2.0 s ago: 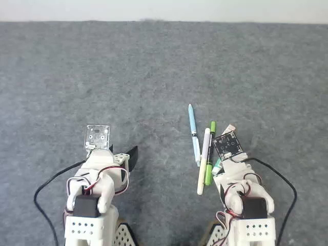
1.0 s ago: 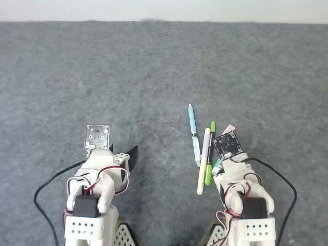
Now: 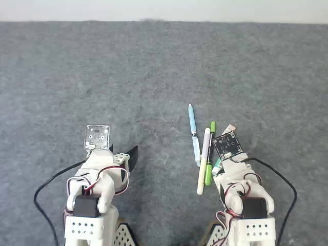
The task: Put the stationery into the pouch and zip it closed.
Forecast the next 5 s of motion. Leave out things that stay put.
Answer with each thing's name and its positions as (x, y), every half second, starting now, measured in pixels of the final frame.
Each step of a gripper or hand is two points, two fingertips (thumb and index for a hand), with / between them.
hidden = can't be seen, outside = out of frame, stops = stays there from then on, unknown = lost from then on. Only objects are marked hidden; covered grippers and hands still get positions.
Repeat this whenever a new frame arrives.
blue mesh zipper pouch: hidden hidden (177, 138) (176, 129) (175, 120) (174, 116) stops
right gripper: (221, 153)/(225, 151) (221, 153)/(225, 151) (221, 153)/(225, 151) (220, 153)/(224, 151) (218, 153)/(222, 152) (217, 153)/(221, 152) (217, 153)/(221, 152) (214, 155)/(218, 153) (207, 159)/(211, 157) (208, 152)/(213, 149) (160, 156)/(170, 149)
human hand: outside outside (165, 168)/(147, 150) (161, 180)/(152, 151) (157, 192)/(158, 151) (114, 205)/(129, 150) outside outside outside outside outside

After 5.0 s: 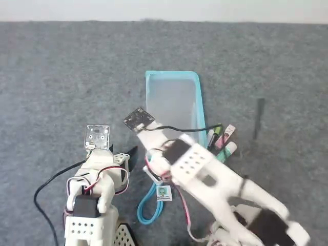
blue mesh zipper pouch: (174, 116) (174, 116) (174, 116) (174, 116) (174, 116) (176, 114) (179, 111) (180, 107) (178, 104) (177, 104) (175, 105)
left gripper: (112, 145)/(137, 146) (112, 145)/(137, 146) (112, 145)/(137, 146) (112, 145)/(137, 146) (112, 145)/(137, 146) (112, 145)/(137, 146) (112, 145)/(137, 146) (114, 145)/(139, 147) (117, 145)/(142, 148) (107, 134)/(134, 135) (99, 121)/(130, 124)
right gripper: (160, 156)/(170, 149) (158, 161)/(173, 151) (160, 163)/(175, 152) (164, 163)/(177, 153) (165, 160)/(171, 155) (172, 155)/(177, 152) (180, 150)/(184, 147) (181, 141)/(185, 137) (174, 133)/(178, 130) (169, 129)/(173, 126) (166, 129)/(170, 126)

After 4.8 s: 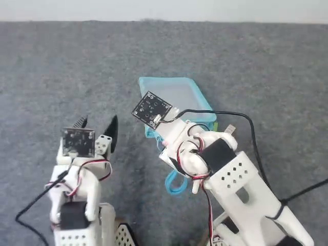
blue mesh zipper pouch: (175, 105) (175, 106) (175, 104) (175, 103) (171, 99) (165, 100) (159, 102) (154, 103) (153, 104) stops
left gripper: (86, 116)/(116, 115) (119, 128)/(151, 136) (121, 126)/(150, 133) (123, 124)/(146, 129) (129, 122)/(137, 124) (126, 121)/(132, 123) (124, 120)/(128, 122) (122, 120)/(125, 122) stops
right gripper: (167, 128)/(171, 125) (166, 130)/(170, 127) (163, 131)/(167, 128) (161, 131)/(165, 128) (160, 131)/(165, 126) (159, 135)/(169, 123) (157, 139)/(174, 120) (156, 140)/(177, 115) (158, 134)/(177, 106) (154, 138)/(173, 113) (161, 133)/(178, 105)

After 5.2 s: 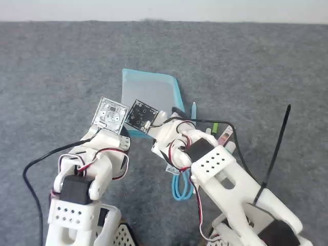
blue mesh zipper pouch: (152, 105) (152, 109) (151, 116) (142, 112) (132, 108) stops
left gripper: (122, 122)/(126, 124) (123, 125)/(127, 127) (122, 127)/(126, 129) (109, 121)/(114, 124) (96, 115)/(101, 119) (93, 113)/(98, 118) stops
right gripper: (160, 132)/(173, 107) (164, 134)/(169, 129) (173, 139)/(179, 133) (187, 137)/(198, 129) (201, 135)/(218, 124) (214, 139)/(232, 129) (216, 149)/(236, 140) (220, 152)/(239, 147) (233, 142)/(252, 140) (231, 144)/(251, 141) (230, 145)/(249, 141)

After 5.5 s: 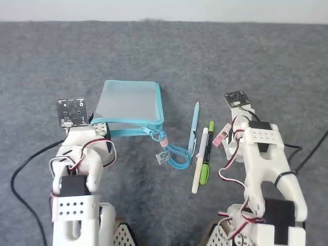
blue mesh zipper pouch: (130, 108) (130, 108) (130, 108) (130, 108) (133, 106) (148, 106) (154, 106) (150, 105) (147, 106) (145, 108) (133, 106)
green and white glue pen: hidden hidden hidden (235, 141) (185, 149) (166, 148) hidden hidden hidden (134, 96) (113, 95)
left gripper: (93, 113)/(98, 118) (93, 113)/(98, 118) (93, 113)/(98, 118) (94, 114)/(99, 118) (98, 112)/(103, 117) (114, 113)/(119, 118) (123, 115)/(128, 120) (122, 115)/(127, 120) (116, 115)/(120, 119) (109, 114)/(114, 119) (97, 116)/(102, 120)
right gripper: (229, 147)/(248, 141) (229, 147)/(244, 142) (230, 148)/(240, 145) (231, 143)/(241, 141) (184, 154)/(192, 147) (165, 153)/(172, 145) (159, 138)/(168, 131) (149, 119)/(159, 112) (167, 119)/(177, 111) (184, 119)/(196, 111) (206, 132)/(219, 128)

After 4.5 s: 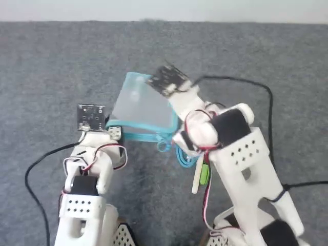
blue mesh zipper pouch: (145, 108) (133, 106) (133, 106) (134, 105) (139, 105) (151, 105) (152, 106) (152, 101) (153, 101) (156, 105) (157, 106)
pink eraser: hidden hidden (219, 135) (219, 135) hidden (171, 145) hidden hidden hidden hidden hidden
green and white glue pen: (134, 96) (113, 95) (113, 95) (114, 95) (118, 94) (130, 94) (131, 94) hidden hidden (135, 94) (139, 93)
left gripper: (109, 114)/(114, 119) (97, 116)/(102, 120) (97, 116)/(102, 120) (98, 116)/(103, 121) (105, 117)/(110, 121) (120, 115)/(124, 120) (120, 116)/(125, 120) (124, 116)/(129, 120) (126, 116)/(130, 120) stops
right gripper: (184, 119)/(196, 111) (206, 132)/(219, 128) (212, 137)/(225, 134) (216, 135)/(226, 132) (214, 130)/(224, 127) (168, 146)/(174, 139) (155, 127)/(161, 120) (151, 116)/(158, 110) (148, 113)/(161, 104) (150, 106)/(163, 97) (158, 100)/(172, 90)

